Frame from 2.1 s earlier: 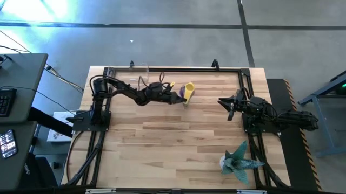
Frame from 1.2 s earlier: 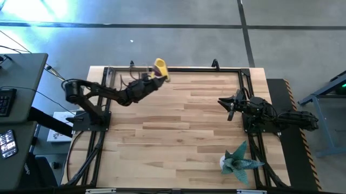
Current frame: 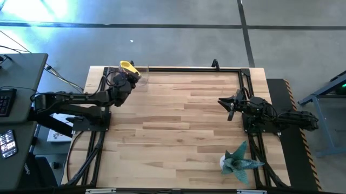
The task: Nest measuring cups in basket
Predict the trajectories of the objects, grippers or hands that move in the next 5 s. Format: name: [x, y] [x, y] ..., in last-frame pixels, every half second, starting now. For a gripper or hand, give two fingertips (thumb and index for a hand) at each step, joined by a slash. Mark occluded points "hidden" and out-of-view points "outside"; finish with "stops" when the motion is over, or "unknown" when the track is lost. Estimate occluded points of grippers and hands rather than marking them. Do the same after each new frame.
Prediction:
nested colorful measuring cups: [129, 70] [130, 75] [129, 76] [128, 77] [127, 78] [127, 77] [128, 76] [129, 76] [129, 76] [127, 77] [125, 76]
robot's left gripper: [137, 74]/[137, 73] [138, 78]/[139, 76] [137, 80]/[138, 78] [138, 79]/[138, 77] [134, 77]/[134, 75] [134, 74]/[134, 72] [136, 75]/[136, 73] [137, 77]/[137, 75] stops

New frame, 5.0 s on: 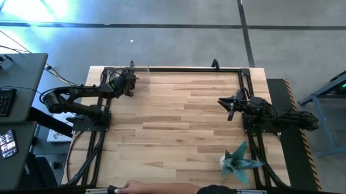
nested colorful measuring cups: [125, 76] [126, 75] [126, 75] [127, 76] [122, 71] [122, 65] [125, 67] [129, 70] [130, 72] [129, 74] [128, 75]
human hand: [115, 191]/[122, 189] [116, 192]/[122, 189] [117, 193]/[123, 190] [121, 193]/[125, 192] outside outside outside outside [128, 193]/[128, 191] [123, 192]/[127, 189] [120, 190]/[126, 187]
robot's left gripper: [136, 79]/[136, 76] [136, 75]/[136, 73] [136, 73]/[136, 71] [138, 76]/[138, 74] [134, 71]/[135, 69] [132, 66]/[133, 64] [137, 65]/[137, 63] [141, 68]/[142, 66] [141, 72]/[142, 70] [140, 75]/[141, 73] [136, 76]/[137, 73]

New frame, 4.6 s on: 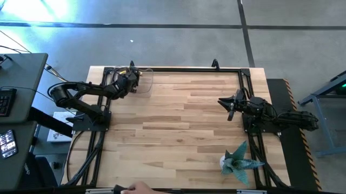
nested colorful measuring cups: [129, 75] [128, 75] [129, 76] [130, 75] [131, 76] [133, 77] [135, 79] [139, 80] stops
robot's left gripper: [139, 75]/[140, 73] [136, 75]/[136, 73] [139, 77]/[139, 74] [139, 74]/[140, 72] [139, 76]/[140, 73] [142, 78]/[142, 74] [146, 80]/[146, 75] [149, 82]/[149, 77] [150, 80]/[149, 74] [146, 72]/[146, 68] [147, 68]/[147, 67]

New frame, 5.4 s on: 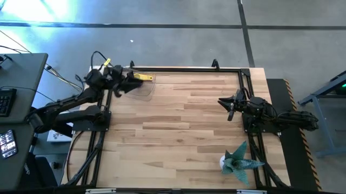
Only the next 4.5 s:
robot's left gripper: [144, 80]/[141, 83] [137, 98]/[133, 102] [137, 109]/[134, 114] [141, 106]/[141, 111] stops

